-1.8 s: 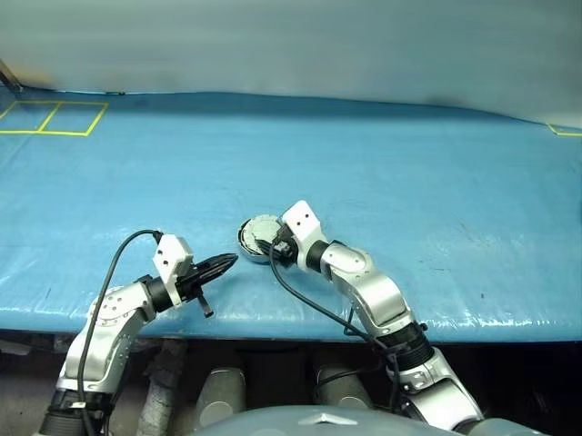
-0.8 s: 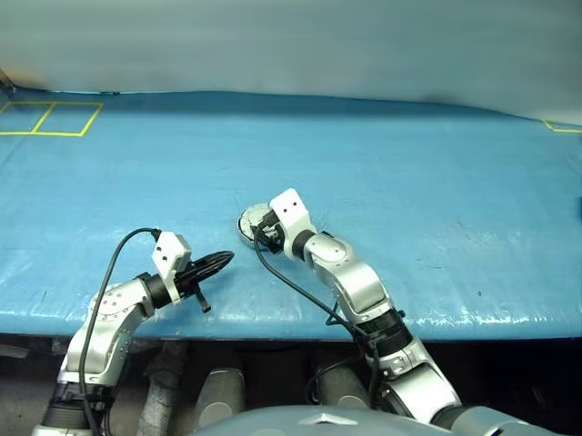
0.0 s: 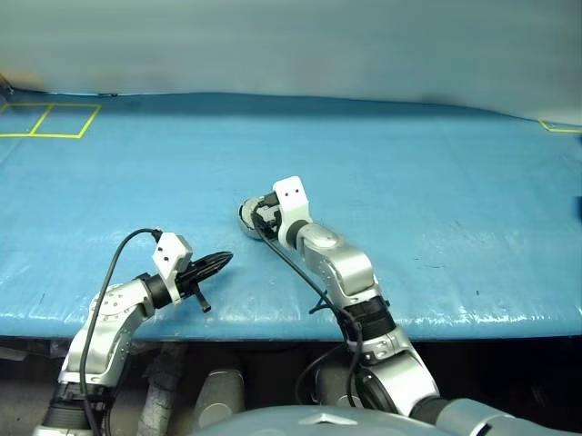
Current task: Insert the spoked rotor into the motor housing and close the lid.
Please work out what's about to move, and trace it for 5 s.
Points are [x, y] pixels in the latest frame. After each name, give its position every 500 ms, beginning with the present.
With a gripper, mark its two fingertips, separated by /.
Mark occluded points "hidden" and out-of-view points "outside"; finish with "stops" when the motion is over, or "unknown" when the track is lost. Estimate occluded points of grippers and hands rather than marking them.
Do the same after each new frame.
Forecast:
round silver lid: [261, 215] [266, 223] [292, 237] [283, 232] [273, 227] [272, 228] [272, 224] [272, 217] [271, 217] [272, 218] [274, 223]
round metal motor housing: [259, 221] [259, 228] [278, 234] [276, 231] [272, 230] [272, 230] [272, 228] [272, 223] [272, 223] [272, 225] [274, 230]
spoked rotor: [259, 218] [259, 225] [281, 235] [277, 231] [272, 228] [272, 228] [272, 228] hidden hidden hidden hidden
right gripper: [252, 213]/[270, 197] [258, 232]/[277, 217] [284, 245]/[303, 228] [272, 237]/[294, 219] [257, 230]/[284, 211] [263, 234]/[285, 219] [261, 228]/[284, 213] [260, 220]/[280, 207] [259, 220]/[279, 207] [259, 221]/[279, 207] [261, 226]/[284, 212]

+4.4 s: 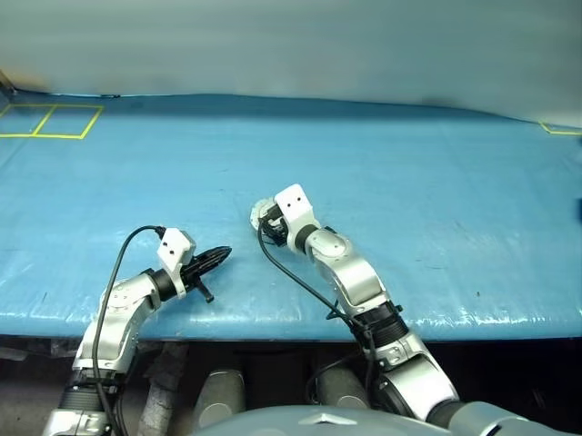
round silver lid: [271, 217] [274, 222] [275, 225] [272, 227] [269, 227] [267, 228] [270, 228] [276, 226] [280, 228] [283, 235] [286, 243]
round metal motor housing: [272, 223] [274, 229] [274, 232] [272, 233] [269, 233] [267, 233] [270, 233] [277, 233] [281, 233] [284, 241] [287, 251]
left gripper: [231, 249]/[229, 247] [232, 250]/[230, 248] [232, 250]/[230, 248] [234, 249]/[232, 247] [235, 249]/[233, 247] [235, 247]/[233, 245] [235, 246]/[233, 244] [235, 246]/[233, 244] [236, 233]/[235, 232] [260, 232]/[258, 230] [283, 237]/[281, 235]
right gripper: [258, 220]/[278, 206] [261, 225]/[283, 211] [262, 228]/[286, 214] [260, 231]/[283, 216] [257, 229]/[279, 214] [256, 228]/[274, 213] [257, 228]/[276, 213] [264, 228]/[282, 213] [267, 230]/[287, 216] [271, 239]/[293, 224] [276, 250]/[299, 234]

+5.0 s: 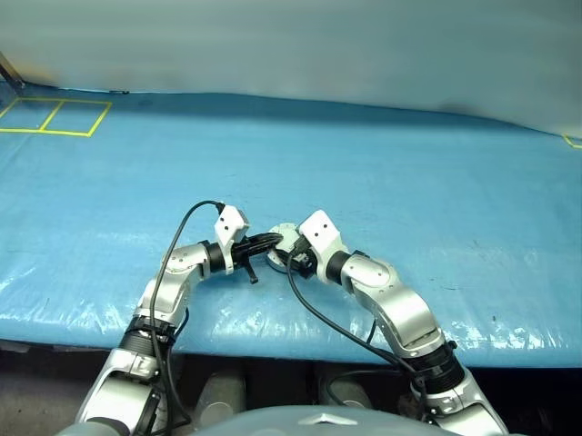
round silver lid: [286, 243] [286, 243] [289, 243] [290, 243] [293, 243] [293, 243] [288, 241] [284, 240] [278, 237] [276, 223] [272, 213]
round metal motor housing: [287, 251] [287, 251] [289, 251] [290, 249] [292, 249] [292, 249] [287, 247] [284, 245] [278, 243] [276, 229] [272, 219]
left gripper: [283, 237]/[281, 235] [275, 240]/[273, 238] [276, 241]/[274, 239] [276, 238]/[274, 236] [277, 235]/[276, 233] [276, 235]/[275, 233] [273, 233]/[271, 232] [268, 235]/[266, 233] [247, 215]/[245, 213] [250, 226]/[243, 222] [257, 240]/[243, 229]
right gripper: [276, 250]/[299, 234] [276, 248]/[299, 234] [276, 252]/[301, 232] [276, 245]/[305, 227] [298, 243]/[320, 244] [289, 253]/[296, 258] [291, 251]/[296, 258] [292, 250]/[296, 257] [287, 246]/[292, 254] [288, 233]/[292, 242] [286, 223]/[290, 233]

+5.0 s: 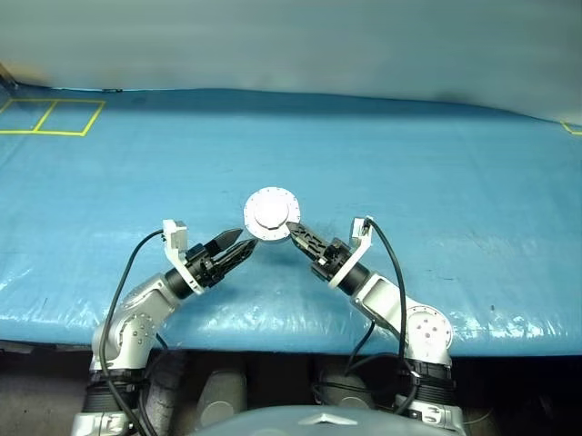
round silver lid: [272, 213] [271, 215] [269, 217] [266, 219] [265, 220] [266, 220] [262, 221] [262, 230] [266, 243] [243, 250] [271, 193]
round metal motor housing: [272, 219] [271, 219] [269, 221] [266, 223] [266, 225] [266, 224] [263, 224] [263, 233] [266, 244] [244, 253] [271, 197]
left gripper: [257, 240]/[243, 229] [263, 223]/[254, 228] [266, 213]/[261, 228] [271, 216]/[266, 230] [270, 210]/[265, 226] [266, 207]/[262, 224] [262, 211]/[258, 225] [261, 227]/[256, 236] [259, 242]/[252, 245] [235, 248]/[228, 249] [263, 193]/[259, 205]
right gripper: [286, 223]/[290, 233] [285, 224]/[289, 235] [283, 227]/[287, 237] [280, 228]/[285, 238] [280, 228]/[284, 238] [281, 226]/[285, 236] [279, 222]/[284, 233] [280, 225]/[285, 236] [279, 227]/[285, 240] [268, 218]/[271, 230] [266, 219]/[270, 231]

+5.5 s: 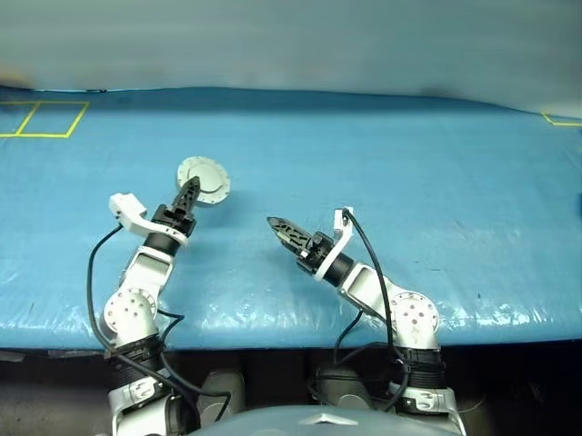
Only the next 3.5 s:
round silver lid: [204, 179] [178, 201] [169, 203] [169, 202] hidden [169, 203] stops
round metal motor housing: [206, 183] [182, 204] [172, 209] [172, 207] hidden [172, 207] stops
left gripper: [197, 176]/[201, 188] [177, 197]/[180, 206] [143, 196]/[149, 206] [132, 186]/[128, 193] [260, 208]/[234, 188] [279, 253]/[255, 231] [271, 253]/[245, 233] [269, 249]/[242, 230]
right gripper: [267, 218]/[272, 227] [277, 214]/[282, 219] [274, 226]/[277, 230] [275, 229]/[283, 229] [300, 232]/[325, 220] [311, 253]/[336, 240] stops

